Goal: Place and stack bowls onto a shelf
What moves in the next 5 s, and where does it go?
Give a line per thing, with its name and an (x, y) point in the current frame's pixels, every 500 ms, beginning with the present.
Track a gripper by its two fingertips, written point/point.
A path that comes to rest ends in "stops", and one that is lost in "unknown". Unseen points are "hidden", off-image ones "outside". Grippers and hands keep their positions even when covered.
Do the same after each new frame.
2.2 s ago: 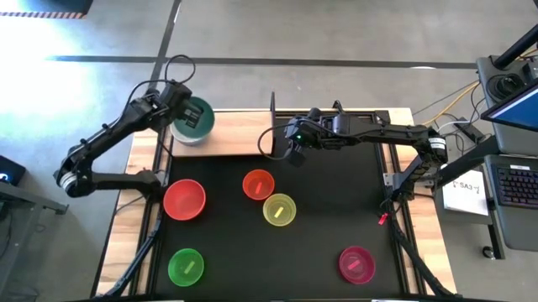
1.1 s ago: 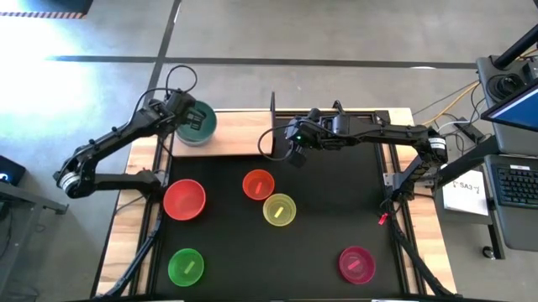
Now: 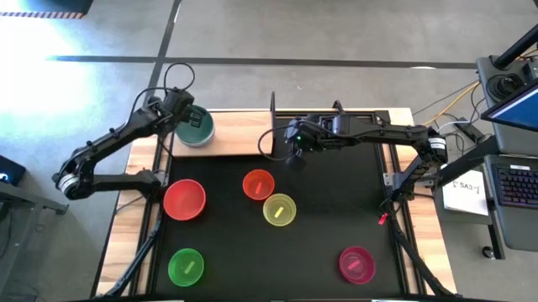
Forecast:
large red bowl: (184, 200) (184, 200) (184, 200) (184, 200) (184, 200) (182, 197) (197, 175) (206, 154) (195, 133) (189, 119) (190, 117)
left gripper: (196, 117)/(185, 128) (194, 146)/(183, 157) (193, 175)/(181, 187) (192, 204)/(179, 216) (189, 205)/(180, 217) (184, 210)/(182, 212) (195, 188)/(194, 191) (203, 166)/(201, 169) (195, 145)/(193, 148) (191, 131)/(189, 135) (192, 130)/(190, 133)
right gripper: (290, 143)/(291, 157) (291, 150)/(293, 163) (293, 156)/(295, 170) (294, 163)/(297, 176) stops

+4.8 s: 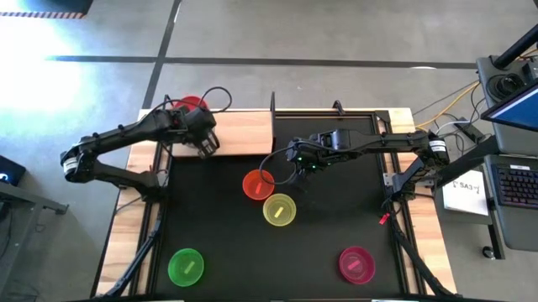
translucent pink bowl: (356, 265) (356, 265) (356, 265) (356, 265) (356, 265) (356, 265) (354, 265) (350, 264) (346, 263) (327, 254) (289, 205)
left gripper: (192, 129)/(190, 133) (192, 131)/(190, 134) (194, 133)/(191, 138) (197, 131)/(191, 143) (204, 142)/(198, 155) (210, 147)/(205, 161) (214, 149)/(210, 163) (218, 150)/(215, 164) (222, 151)/(219, 164) (225, 152)/(223, 166) (231, 149)/(229, 162)
right gripper: (294, 163)/(297, 176) (294, 163)/(297, 176) (294, 165)/(297, 178) (295, 171)/(298, 185) (294, 193)/(299, 206) (315, 227)/(323, 238) (332, 245)/(340, 254) (336, 247)/(342, 253) (341, 248)/(344, 252) (329, 241)/(330, 244) (292, 194)/(293, 197)

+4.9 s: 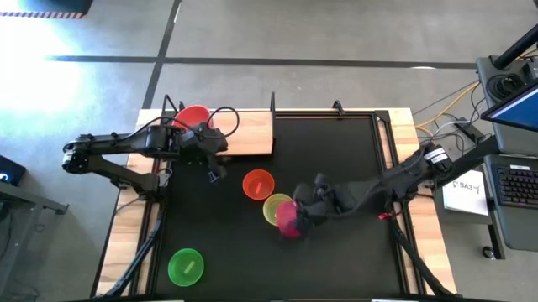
translucent pink bowl: (292, 218) (277, 153) (267, 125) (259, 108) (255, 106) (255, 108) (253, 133) (246, 140) (242, 139) (243, 135) (245, 134)
left gripper: (229, 154)/(225, 167) (242, 133)/(245, 144) (243, 117)/(247, 128) (244, 104)/(249, 114) (245, 94)/(251, 104) (246, 96)/(249, 101) (248, 120)/(249, 123) (242, 130)/(242, 132) (237, 131)/(237, 133) (238, 128)/(238, 130) (240, 126)/(239, 129)
right gripper: (294, 206)/(295, 209) (282, 147)/(282, 150) (274, 123)/(275, 127) (268, 109)/(269, 112) (266, 109)/(267, 112) (266, 108)/(268, 116) (266, 126)/(268, 136) (276, 138)/(279, 150) (285, 156)/(289, 169) (286, 180)/(291, 193) (285, 190)/(292, 202)

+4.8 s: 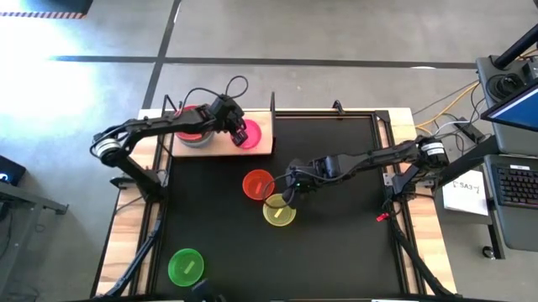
translucent yellow bowl: (279, 210) (279, 210) (279, 210) (279, 210) (281, 211) (283, 210) (280, 202) (282, 166) (281, 145) (276, 133) (272, 121)
left gripper: (240, 127)/(240, 129) (241, 125)/(237, 130) (243, 122)/(237, 130) (245, 121)/(243, 130) (247, 122)/(249, 129) (248, 130)/(250, 138) (254, 148)/(255, 156) (260, 136)/(261, 145) (262, 125)/(264, 134) (262, 115)/(264, 123) (262, 104)/(265, 112)
right gripper: (286, 189)/(292, 201) (285, 191)/(292, 203) (284, 194)/(292, 205) (283, 197)/(291, 207) (285, 200)/(290, 206) (287, 199)/(288, 202) (284, 191)/(286, 194) (286, 158)/(287, 161) (285, 139)/(286, 142) (282, 129)/(283, 132) (279, 119)/(279, 122)

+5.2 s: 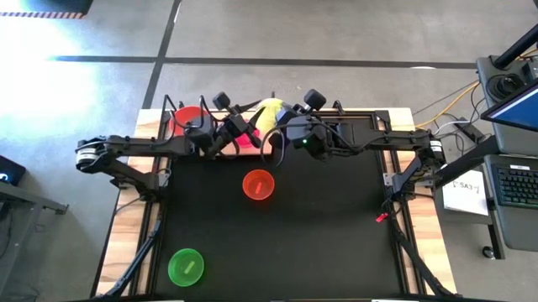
translucent yellow bowl: (270, 117) (268, 117) (270, 125) (266, 129) (251, 128) (245, 129) (244, 133) stops
left gripper: (261, 100)/(265, 107) (262, 102)/(263, 106) (263, 109)/(264, 112) (258, 113)/(259, 115) (243, 116)/(244, 119) (237, 121)/(238, 123) (238, 126)/(238, 128) (239, 128)/(236, 132) (237, 124)/(231, 132) (227, 117)/(222, 127) (208, 110)/(211, 119)
right gripper: (277, 115)/(278, 118) (277, 116)/(277, 119) (278, 120)/(280, 129) (292, 124)/(294, 137) (294, 135)/(296, 149) (284, 154)/(286, 167) (273, 167)/(275, 181) (267, 170)/(270, 184) (263, 172)/(265, 185) (260, 172)/(263, 184) (261, 174)/(262, 179)

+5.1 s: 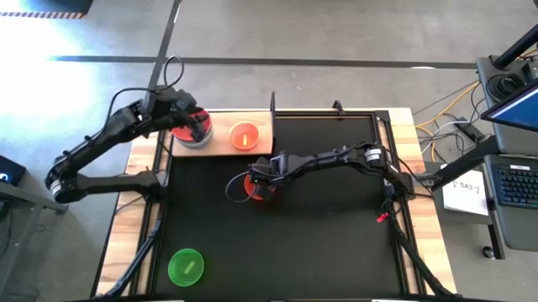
translucent orange bowl: (260, 185) (263, 195) (260, 168) (265, 129) (266, 116) (262, 117) (258, 117) (253, 127) (248, 133) (245, 131) (244, 134)
left gripper: (204, 109)/(208, 117) (205, 111)/(209, 119) (217, 122)/(221, 131) (242, 115)/(244, 124) (252, 105)/(254, 114) (252, 104)/(253, 110) (251, 102)/(252, 106) (248, 111)/(248, 114) (242, 121)/(242, 124) (239, 123)/(238, 127) (239, 126)/(236, 130)
right gripper: (261, 174)/(262, 178) (263, 182)/(264, 185) (264, 159)/(265, 163) (271, 127)/(271, 131) (273, 117)/(274, 120) (269, 117)/(271, 121) (266, 117)/(268, 122) (268, 125)/(271, 136) (279, 142)/(281, 156) (287, 150)/(288, 164) (287, 150)/(289, 164)

